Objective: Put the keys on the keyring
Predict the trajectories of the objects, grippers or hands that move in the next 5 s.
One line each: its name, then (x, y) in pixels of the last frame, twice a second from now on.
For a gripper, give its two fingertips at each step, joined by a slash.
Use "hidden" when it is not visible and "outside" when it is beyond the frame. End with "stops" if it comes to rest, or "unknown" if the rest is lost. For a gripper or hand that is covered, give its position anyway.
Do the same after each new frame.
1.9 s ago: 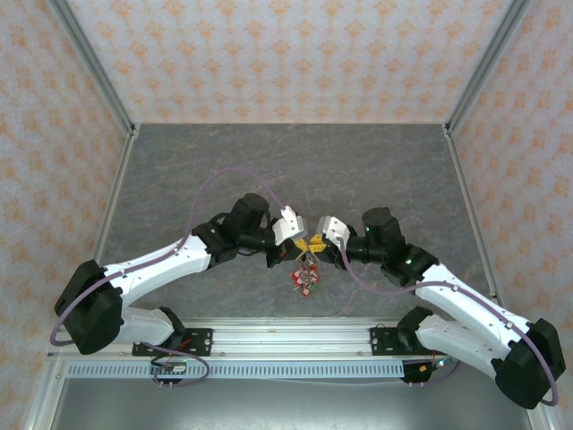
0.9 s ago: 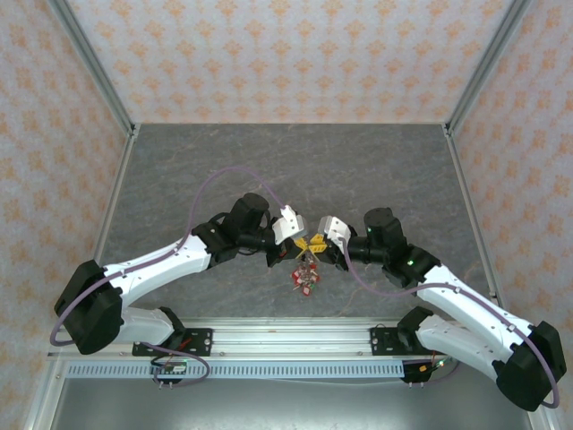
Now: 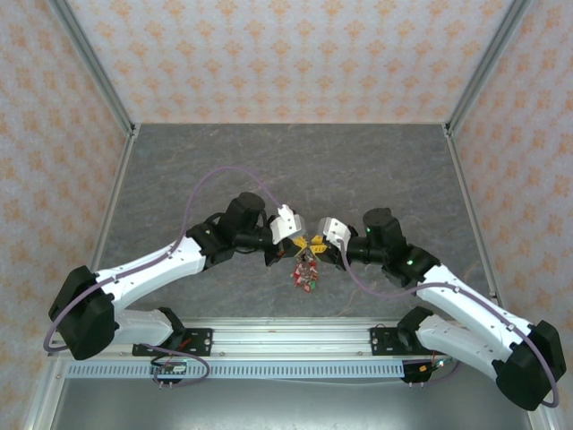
robot's right gripper: (312, 247)/(313, 242) (311, 246)/(311, 246) (309, 246)/(309, 246) (310, 246)/(310, 246) (311, 247)/(312, 243) (310, 247)/(312, 242) (309, 244)/(311, 239) (305, 243)/(306, 238) stops

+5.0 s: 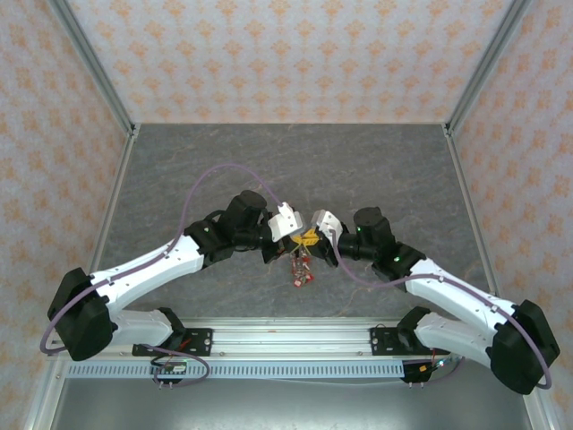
metal keyring disc with tagged keys: (301, 262) (300, 261) (292, 261) (283, 262) stops
robot's left gripper: (302, 241)/(302, 241) (299, 238)/(299, 238) (267, 222)/(267, 222) (288, 248)/(288, 248) (304, 257)/(304, 257) (308, 245)/(310, 250) (246, 195)/(274, 216) (181, 197)/(217, 201) (164, 203)/(199, 202) (178, 205)/(209, 206) (177, 202)/(208, 201)
robot's right gripper: (303, 241)/(304, 238) (303, 238)/(305, 234) (322, 218)/(327, 213) (329, 213)/(335, 208) (337, 213)/(343, 208) (354, 212)/(371, 206) (384, 199)/(405, 199) (379, 205)/(399, 205) (384, 202)/(410, 206) (388, 195)/(418, 202) (388, 195)/(418, 202)

